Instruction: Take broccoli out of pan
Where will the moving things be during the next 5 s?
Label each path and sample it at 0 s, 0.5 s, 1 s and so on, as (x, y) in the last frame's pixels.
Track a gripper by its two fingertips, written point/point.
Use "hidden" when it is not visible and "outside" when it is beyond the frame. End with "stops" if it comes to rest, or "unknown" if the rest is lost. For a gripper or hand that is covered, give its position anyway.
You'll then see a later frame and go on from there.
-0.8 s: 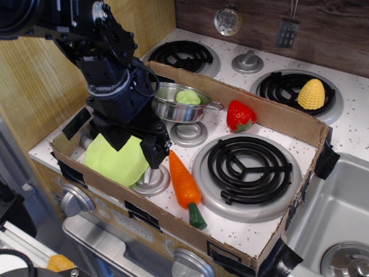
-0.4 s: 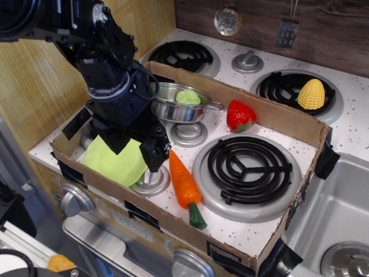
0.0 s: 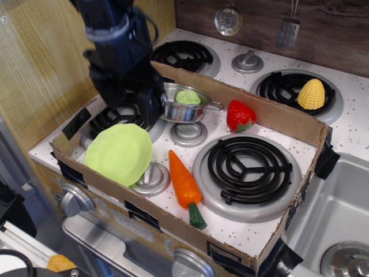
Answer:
green toy broccoli: (187, 100) (187, 100) (187, 100) (187, 100) (188, 101) (188, 101) (188, 102) (185, 101) (172, 78) (177, 52) (223, 96)
black robot gripper: (113, 109)/(149, 125) (122, 71)/(156, 88) (137, 54)/(168, 70) (155, 70)/(186, 85) (162, 85)/(191, 97) (169, 100)/(197, 109) (173, 104)/(197, 111) (175, 104)/(195, 111) (159, 81)/(182, 91) (159, 57)/(191, 68) (204, 101)/(239, 113)

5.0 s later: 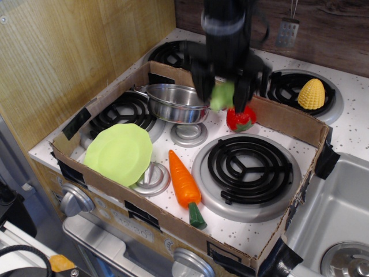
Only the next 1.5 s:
green toy broccoli: (223, 96) (254, 125) (265, 132) (270, 130)
black robot gripper: (204, 101)/(239, 113) (236, 130)/(271, 140) (242, 136)/(282, 146) (240, 127)/(286, 141)

